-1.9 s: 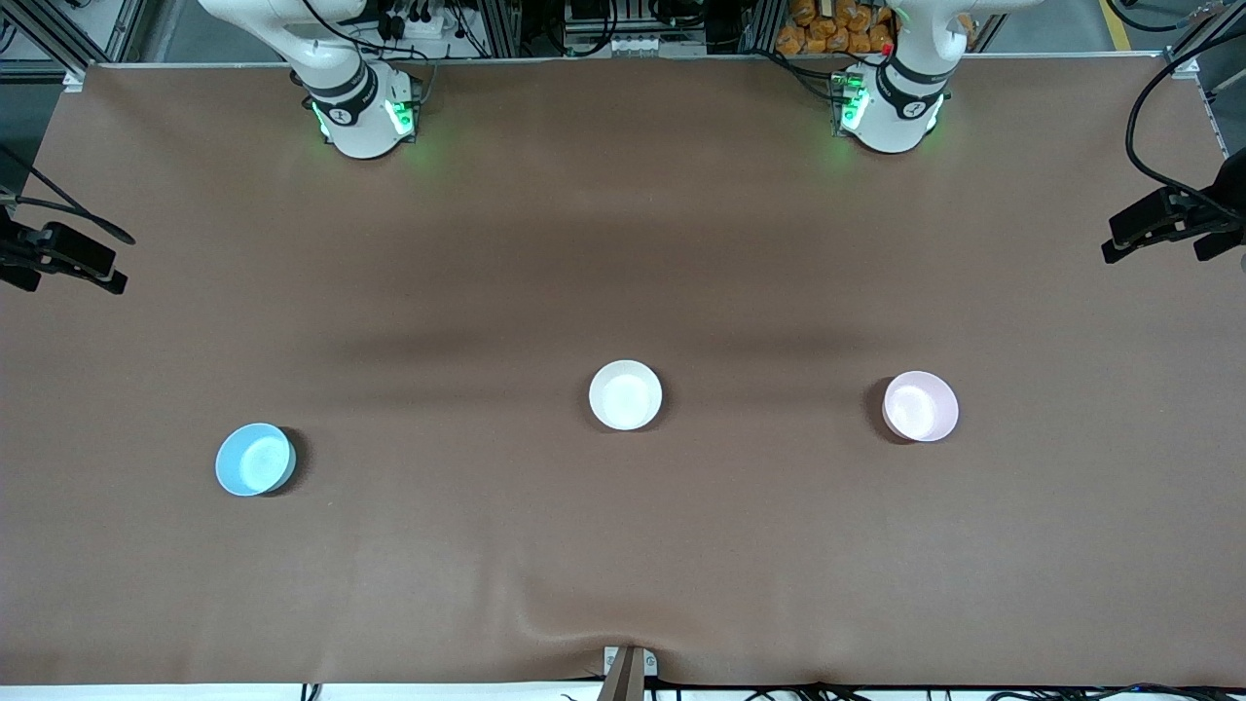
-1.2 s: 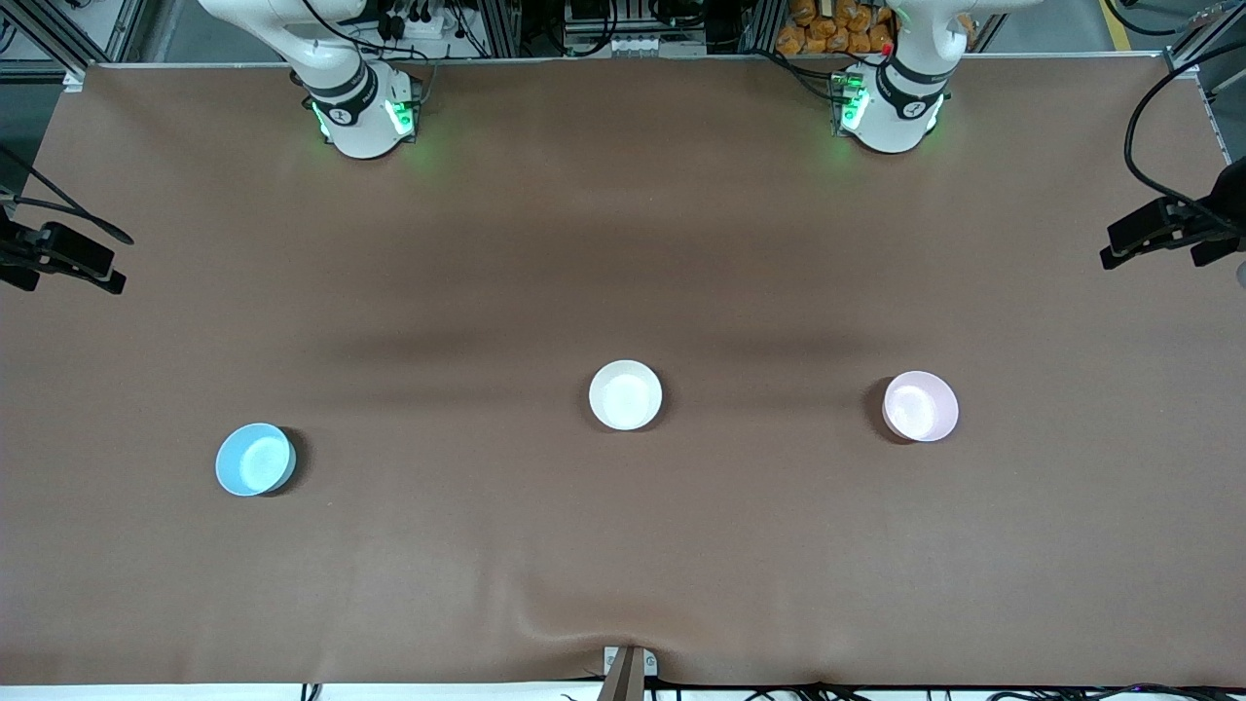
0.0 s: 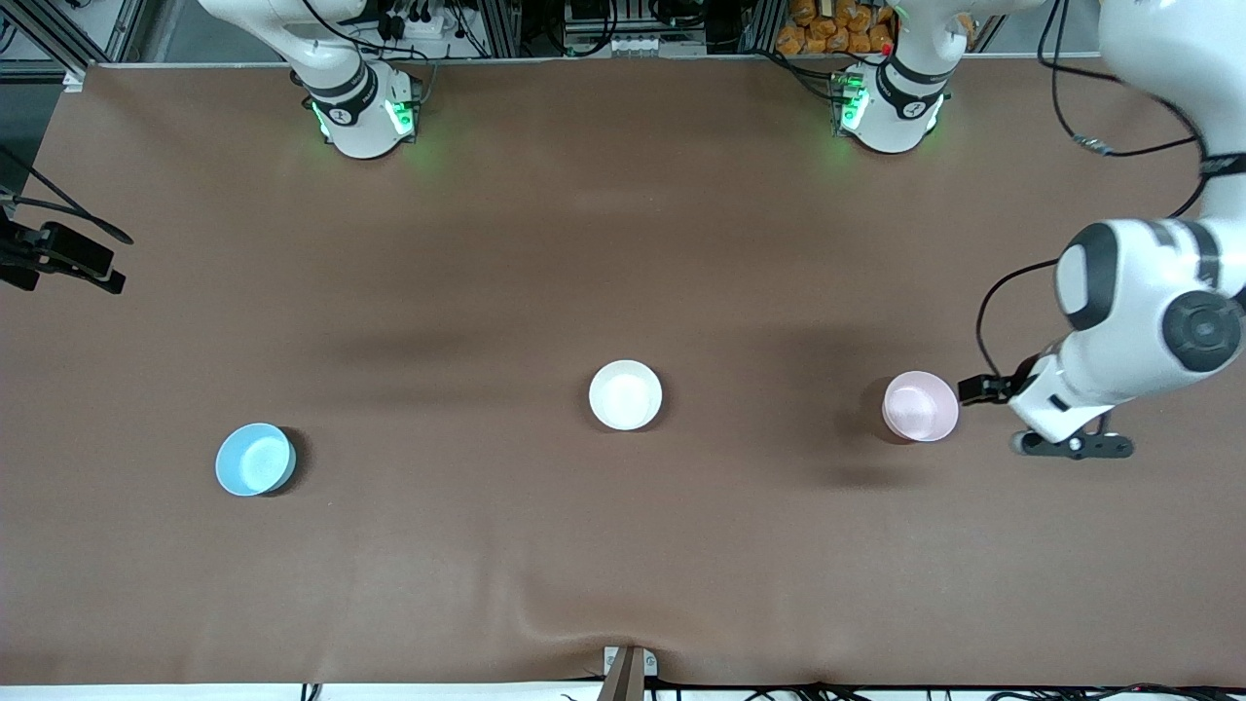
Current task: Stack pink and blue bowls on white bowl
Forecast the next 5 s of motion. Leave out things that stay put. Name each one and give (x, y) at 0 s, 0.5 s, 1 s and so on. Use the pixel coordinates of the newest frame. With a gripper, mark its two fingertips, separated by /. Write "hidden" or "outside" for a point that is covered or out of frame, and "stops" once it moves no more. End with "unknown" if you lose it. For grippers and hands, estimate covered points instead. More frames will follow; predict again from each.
pink bowl: (919, 405) (919, 405) (914, 412) (910, 419) (880, 433) (758, 426) (657, 400) (631, 395) (622, 397) stops
robot's left gripper: (969, 401)/(1031, 402) (927, 421)/(980, 425) (930, 417)/(965, 422) (946, 419)/(948, 420) (925, 438)/(927, 438) (795, 430)/(796, 430) (688, 394)/(689, 394) (660, 390)/(661, 390) (656, 395)/(657, 395) stops
robot's right gripper: (39, 283)/(118, 286) (39, 283)/(118, 286) (35, 282)/(115, 286) (43, 294)/(120, 298) (46, 322)/(121, 328) (51, 363)/(123, 371) (81, 392)/(151, 399) (120, 433)/(190, 435) (166, 448)/(222, 456) (194, 447)/(243, 456) (219, 447)/(245, 453)

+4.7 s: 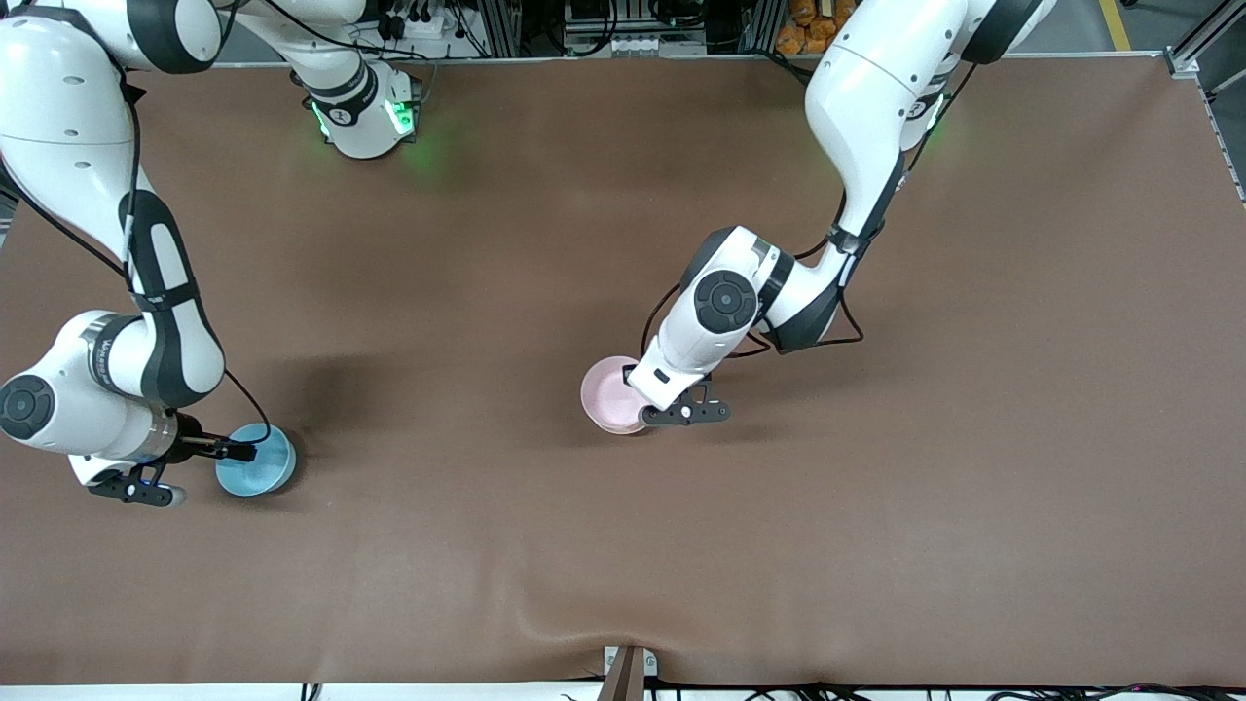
blue bowl: (255, 460) (259, 456) (262, 452) (294, 436) (398, 408) (520, 389) (581, 383) (605, 381) (621, 381) (619, 393) (619, 393)
robot's left gripper: (649, 389)/(652, 389) (647, 401)/(679, 398) (749, 441)/(807, 431) (894, 446)/(961, 440) (1007, 383)/(1080, 373) (1048, 267)/(1129, 257) (1060, 240)/(1144, 232) (1087, 248)/(1172, 243) (1109, 250)/(1194, 244) stops
robot's right gripper: (202, 445)/(249, 454) (229, 449)/(238, 451) (231, 449)/(232, 450) (254, 432)/(256, 432) (364, 396)/(366, 397) (503, 370)/(504, 371) (560, 361)/(561, 362) (589, 361)/(590, 362) (597, 361)/(598, 362) (587, 357)/(607, 371) (520, 363)/(560, 391)

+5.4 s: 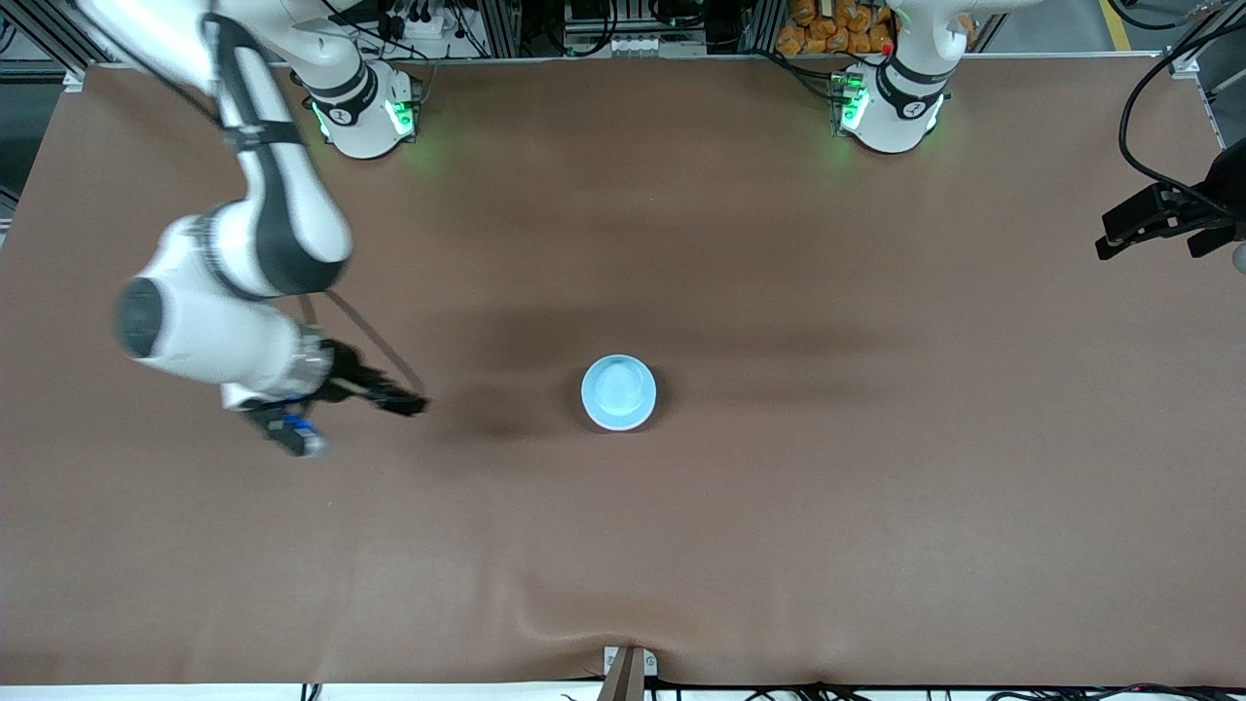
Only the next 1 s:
robot's right gripper: (386, 378)/(428, 404) (207, 369)/(259, 381) (112, 302)/(183, 308)

